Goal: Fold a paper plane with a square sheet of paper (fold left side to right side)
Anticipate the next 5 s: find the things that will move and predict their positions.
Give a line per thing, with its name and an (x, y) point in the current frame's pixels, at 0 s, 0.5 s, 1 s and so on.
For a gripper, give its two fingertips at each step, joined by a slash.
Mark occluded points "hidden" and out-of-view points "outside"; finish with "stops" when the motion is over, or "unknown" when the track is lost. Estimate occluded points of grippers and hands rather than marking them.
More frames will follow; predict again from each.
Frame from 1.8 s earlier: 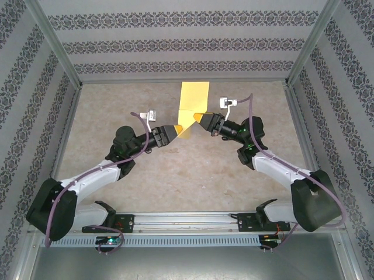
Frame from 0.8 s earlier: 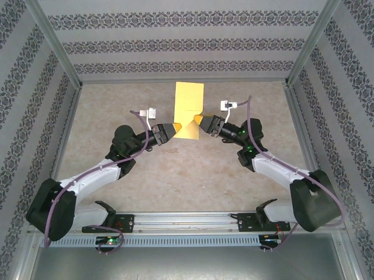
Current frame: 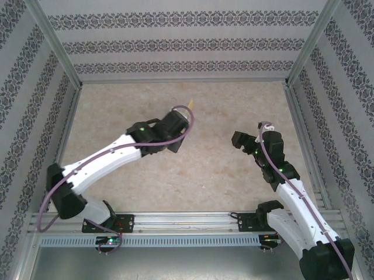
yellow paper sheet: (182, 126) (176, 145) (175, 160) (181, 159) stops
robot's left gripper: (174, 135)/(174, 135) (168, 154)/(168, 154) (177, 168)/(179, 169) (186, 165)/(195, 167) (171, 142)/(180, 141) (157, 141)/(166, 140) (156, 140)/(165, 139) (156, 145)/(164, 143) (168, 159)/(173, 157) (172, 163)/(176, 161) (174, 162)/(174, 162)
robot's right gripper: (236, 134)/(253, 139) (239, 137)/(256, 143) (236, 138)/(253, 144) (230, 141)/(245, 147) (215, 147)/(222, 151) (190, 163)/(190, 163) (187, 165)/(187, 165) (190, 164)/(190, 164) stops

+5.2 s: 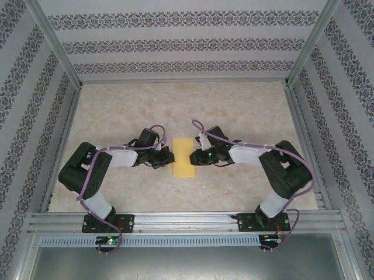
robot's left gripper: (175, 161)/(175, 161) (177, 162)/(177, 162) (177, 161)/(178, 161) (178, 161)/(178, 161) (177, 161)/(178, 161) (171, 152)/(174, 150) (178, 148)/(178, 148) (181, 152)/(182, 152) stops
robot's right gripper: (191, 161)/(194, 161) (190, 172)/(198, 165) (183, 182)/(192, 169) (177, 178)/(184, 166) (178, 173)/(178, 173) (179, 174)/(179, 174) (179, 175)/(179, 175) (178, 175)/(178, 175) (181, 171)/(181, 171) (186, 168)/(186, 168) (189, 166)/(189, 166)

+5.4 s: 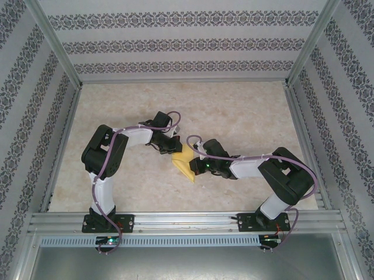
robot's left gripper: (181, 152)/(181, 152) (181, 152)/(181, 152) (181, 152)/(181, 152) (178, 144)/(179, 144) (177, 157)/(177, 157) (184, 162)/(184, 161) stops
robot's right gripper: (190, 165)/(190, 165) (190, 164)/(190, 164) (190, 165)/(190, 165) (190, 165)/(190, 165) (190, 165)/(190, 165) (190, 165)/(190, 165) (190, 165)/(190, 165) (190, 165)/(190, 165) (189, 164)/(192, 163) (193, 159)/(195, 158) (186, 177)/(186, 177)

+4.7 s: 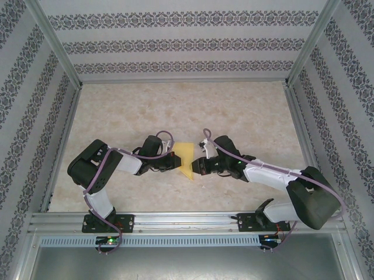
robot's right gripper: (190, 168)/(190, 168) (185, 176)/(185, 176) (187, 178)/(187, 178) (187, 178)/(188, 178) (188, 179)/(188, 179) (188, 180)/(188, 180) (192, 179)/(192, 179) (184, 174)/(184, 174) (187, 176)/(187, 176) stops

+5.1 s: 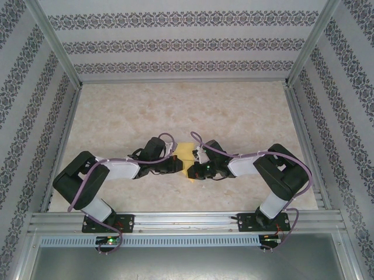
robot's left gripper: (184, 167)/(184, 167) (185, 169)/(185, 169) (184, 168)/(184, 168) (180, 165)/(180, 165) (173, 159)/(173, 159) (167, 149)/(167, 149) (180, 163)/(180, 163) stops

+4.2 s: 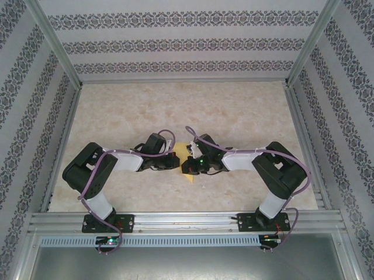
robot's left gripper: (179, 164)/(180, 164) (179, 164)/(179, 164) (179, 164)/(179, 164) (179, 164)/(179, 164) (179, 164)/(179, 164) (179, 164)/(179, 164) (177, 162)/(177, 162) (181, 166)/(182, 166) (181, 166)/(181, 166) (173, 159)/(173, 159) (167, 153)/(168, 153)
robot's right gripper: (181, 172)/(181, 172) (182, 173)/(182, 173) (185, 178)/(185, 178) (188, 181)/(188, 181) (193, 185)/(193, 185) (185, 176)/(185, 176) stops

